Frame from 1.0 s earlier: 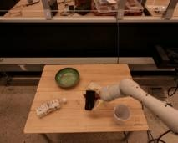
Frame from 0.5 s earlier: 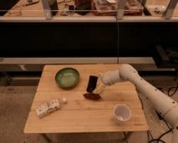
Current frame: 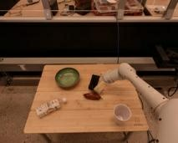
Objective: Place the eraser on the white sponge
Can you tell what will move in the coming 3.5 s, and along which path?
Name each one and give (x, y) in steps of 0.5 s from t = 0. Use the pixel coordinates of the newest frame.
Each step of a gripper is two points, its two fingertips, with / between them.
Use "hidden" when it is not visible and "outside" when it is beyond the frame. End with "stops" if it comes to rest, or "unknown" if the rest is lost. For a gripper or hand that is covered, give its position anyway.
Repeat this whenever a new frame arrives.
black rectangular eraser: (94, 82) (95, 83) (95, 86) stops
robot's right gripper: (94, 85)/(96, 76) (96, 85)/(98, 77) (95, 88)/(97, 78) (96, 89)/(97, 80) (96, 89)/(98, 79) (97, 91)/(99, 77) (97, 92)/(98, 78) (96, 92)/(97, 78)

